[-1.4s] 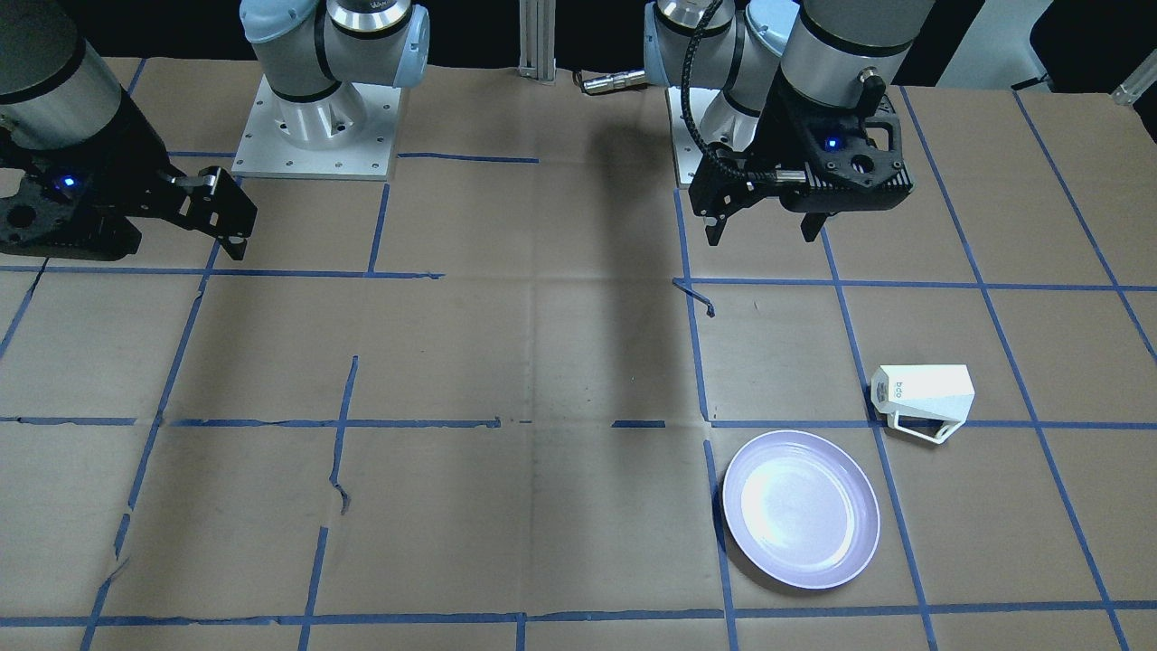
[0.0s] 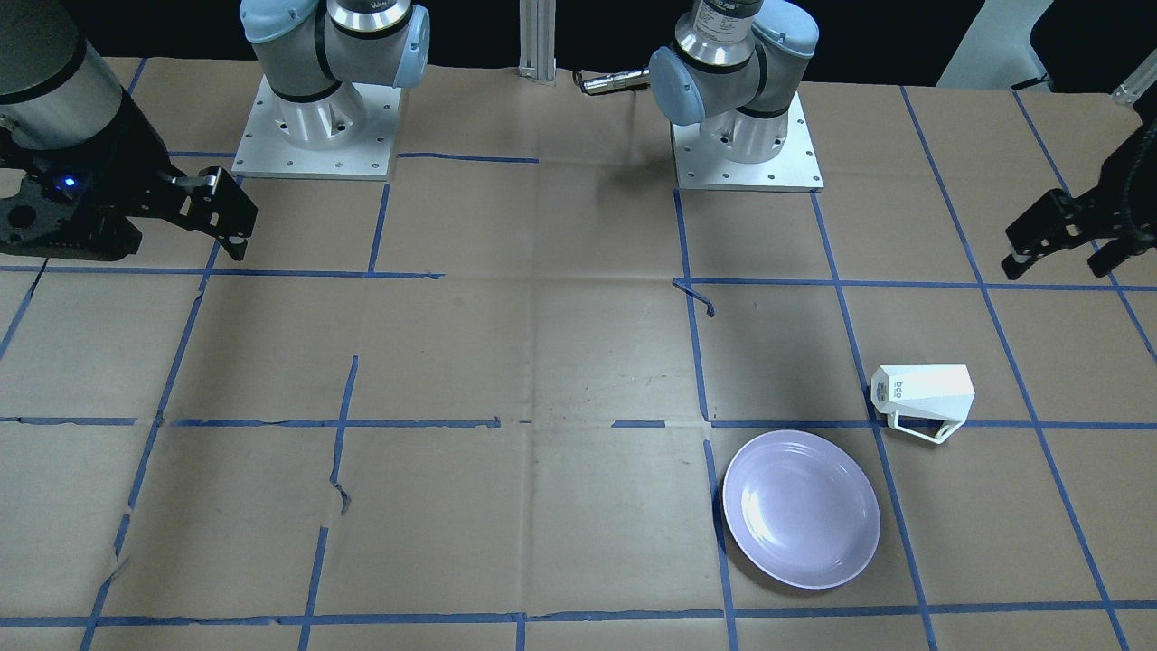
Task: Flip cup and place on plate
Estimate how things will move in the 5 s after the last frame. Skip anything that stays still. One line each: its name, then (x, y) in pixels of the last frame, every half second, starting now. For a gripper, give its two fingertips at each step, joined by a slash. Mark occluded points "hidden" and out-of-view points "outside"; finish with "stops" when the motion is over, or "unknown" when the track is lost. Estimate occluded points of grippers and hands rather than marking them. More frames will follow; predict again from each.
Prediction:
white faceted cup: (922, 396) (922, 396) (922, 396) (922, 396) (922, 396) (922, 396) (923, 399) (925, 399) (950, 370) (1006, 307) (1004, 284)
robot's left gripper: (1089, 271)/(1009, 274) (1153, 274)/(1074, 267) (1121, 300)/(1066, 285) (1057, 355)/(1036, 330) (977, 383)/(978, 350) (947, 387)/(959, 354) (950, 401)/(964, 374) (946, 394)/(952, 385) (966, 377)/(967, 376) (1041, 308)/(1043, 306) (1038, 265)/(1038, 264)

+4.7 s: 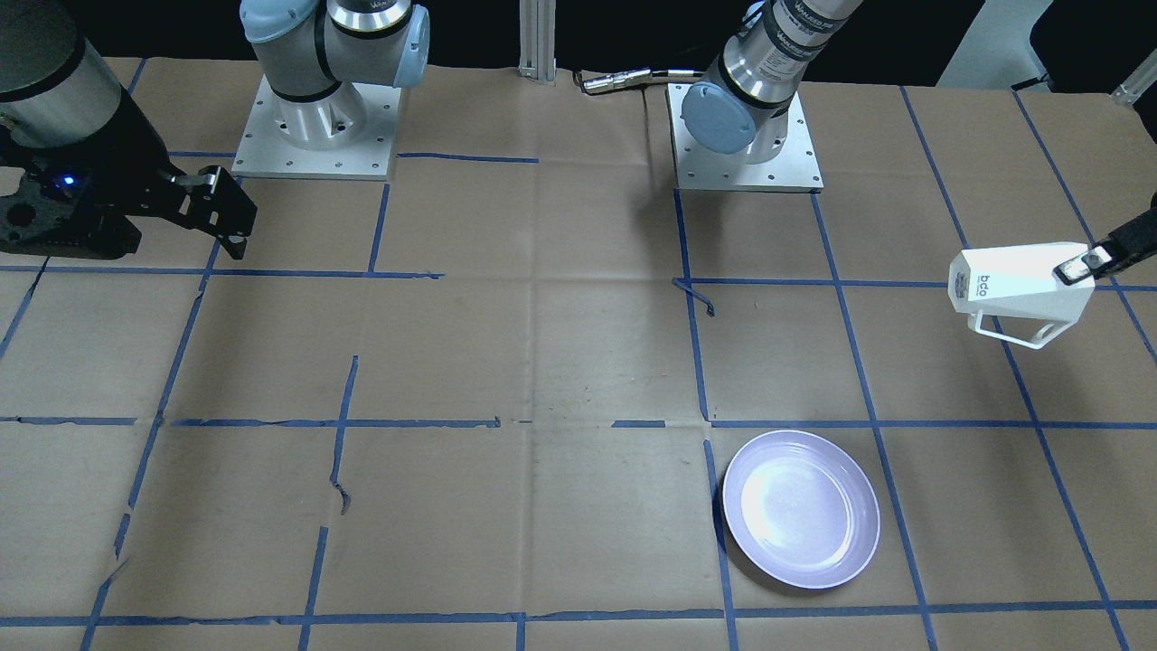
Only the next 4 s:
white faceted cup: (1023, 288) (995, 282) (949, 345) (902, 410) (860, 454) (822, 482) (813, 485) stops
robot's left gripper: (1054, 282)/(1056, 281) (1016, 281)/(1015, 280) (931, 343)/(928, 343) (867, 390)/(863, 390) (825, 460)/(822, 460) (795, 486)/(792, 486) (801, 489)/(783, 491) (848, 414)/(774, 421) (821, 295)/(738, 295)

